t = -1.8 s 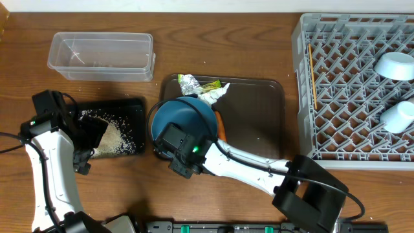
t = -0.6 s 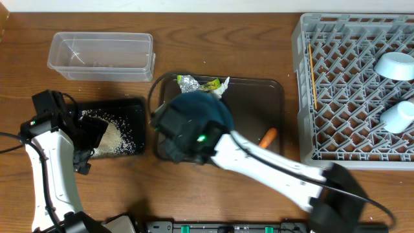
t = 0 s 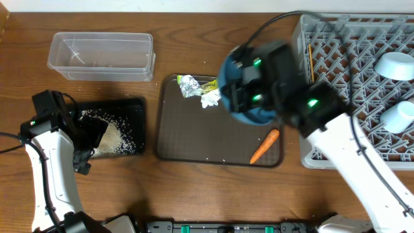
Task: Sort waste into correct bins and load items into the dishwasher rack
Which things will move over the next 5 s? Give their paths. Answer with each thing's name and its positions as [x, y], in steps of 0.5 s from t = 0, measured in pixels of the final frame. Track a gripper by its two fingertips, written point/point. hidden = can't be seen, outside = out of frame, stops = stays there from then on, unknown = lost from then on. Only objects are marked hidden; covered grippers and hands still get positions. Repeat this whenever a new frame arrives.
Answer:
blue plate: [248, 87] [303, 70] [320, 42] [330, 32] [331, 30] [329, 30] [328, 27] [330, 28] [338, 32] [346, 36] [348, 37]
robot's right gripper: [223, 91]/[223, 91] [288, 60]/[288, 60] [320, 39]/[320, 39] [329, 30]/[329, 30] [332, 25]/[332, 25] [330, 25]/[330, 25] [334, 18]/[334, 18] [336, 18]/[336, 18] [350, 23]/[350, 23] [372, 28]/[372, 31] [403, 23]/[397, 42]

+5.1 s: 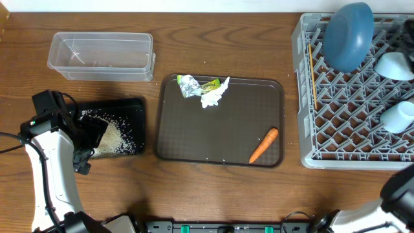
blue plate: [348, 37] [348, 37] [349, 39] [353, 45] [357, 52] [358, 53] [361, 53] stops
robot's left gripper: [90, 162]/[103, 131] [90, 162]/[103, 131] [90, 162]/[103, 131] [90, 162]/[103, 131] [90, 162]/[103, 131] [90, 162]/[103, 131] [90, 162]/[103, 131] [90, 162]/[103, 131] [90, 162]/[103, 131] [91, 162]/[104, 131] [138, 157]/[158, 133]
robot's right gripper: [412, 21]/[407, 43] [364, 29]/[376, 35] [327, 32]/[333, 32] [358, 45]/[362, 46] [368, 23]/[381, 27] [356, 39]/[373, 44] [282, 74]/[308, 79] [274, 86]/[305, 89] [279, 85]/[312, 88] stops

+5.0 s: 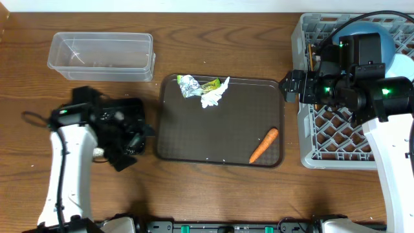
robot's left gripper: [138, 157]/[158, 133] [179, 138]/[207, 130] [226, 142]/[257, 147] [241, 139]/[268, 154] [245, 132]/[272, 147] [246, 134]/[272, 150] [246, 137]/[271, 153] [248, 139]/[273, 154] [256, 143]/[267, 150] [258, 143]/[263, 147] [256, 142]/[261, 145]

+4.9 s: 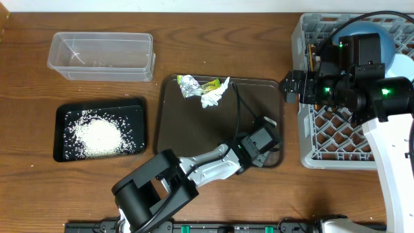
orange carrot: hidden hidden hidden hidden [91, 126] [88, 130] [95, 134] [96, 135] [96, 135] [96, 135] hidden
robot's left gripper: [257, 143]/[262, 146] [245, 137]/[251, 138] [221, 117]/[227, 117] [153, 112]/[159, 109] [99, 122]/[102, 117] [90, 134]/[91, 127] [92, 135]/[94, 126] [96, 139]/[100, 124] [94, 134]/[100, 107] [94, 136]/[101, 105] [101, 142]/[109, 110]

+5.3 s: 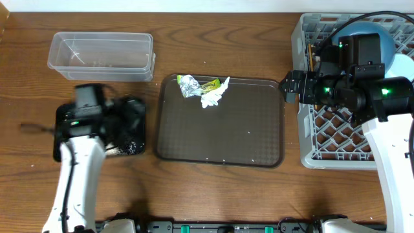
crumpled white napkin: [215, 93] [215, 93] [215, 93] hidden [215, 94] [218, 95] [225, 90] hidden hidden hidden hidden
robot's left gripper: [140, 131]/[155, 105] [186, 112]/[216, 103] [189, 97]/[219, 96] [201, 96]/[228, 97] [202, 100]/[229, 100] [210, 99]/[220, 99] [216, 107]/[217, 107] [191, 63]/[192, 62] [124, 35]/[125, 34] [106, 55]/[121, 42] [158, 67]/[176, 56]

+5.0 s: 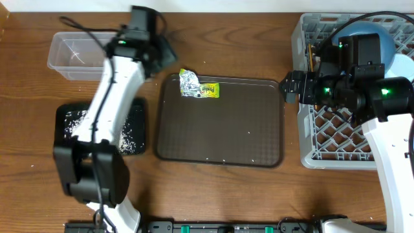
yellow and silver foil wrapper: [197, 86] [197, 86] [200, 89] [200, 89] [200, 88] [201, 88] [204, 87] stops
robot's left gripper: [158, 67]/[176, 56] [187, 94]/[203, 84] [192, 92]/[196, 89] [195, 72]/[196, 71] [153, 60]/[161, 52] [177, 93]/[189, 87] [185, 95]/[197, 92] [186, 92]/[199, 89] [189, 89]/[206, 87] [195, 90]/[207, 90] [201, 89]/[202, 89]

